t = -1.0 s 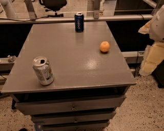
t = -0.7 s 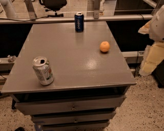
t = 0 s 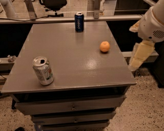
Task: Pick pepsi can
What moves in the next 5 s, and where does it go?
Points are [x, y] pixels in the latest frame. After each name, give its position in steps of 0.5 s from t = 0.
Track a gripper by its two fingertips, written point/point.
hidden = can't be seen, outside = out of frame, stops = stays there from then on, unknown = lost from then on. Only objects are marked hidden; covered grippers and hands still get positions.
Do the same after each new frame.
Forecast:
robot gripper: [131, 69]/[130, 30] [116, 59]/[120, 26] [104, 49]/[113, 23] [94, 41]/[107, 20] [88, 37]/[103, 19] [82, 36]/[99, 18] [80, 32]/[97, 16] [77, 29]/[95, 14] [75, 26]/[91, 13] [74, 24]/[86, 15] [75, 22]/[80, 18]

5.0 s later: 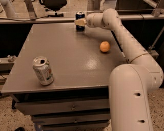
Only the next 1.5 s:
blue Pepsi can: [80, 21] [81, 21] [81, 21] [73, 20]
robot gripper: [75, 22]/[80, 18] [76, 22]/[80, 18] [76, 22]/[80, 18] [68, 21]/[72, 16]

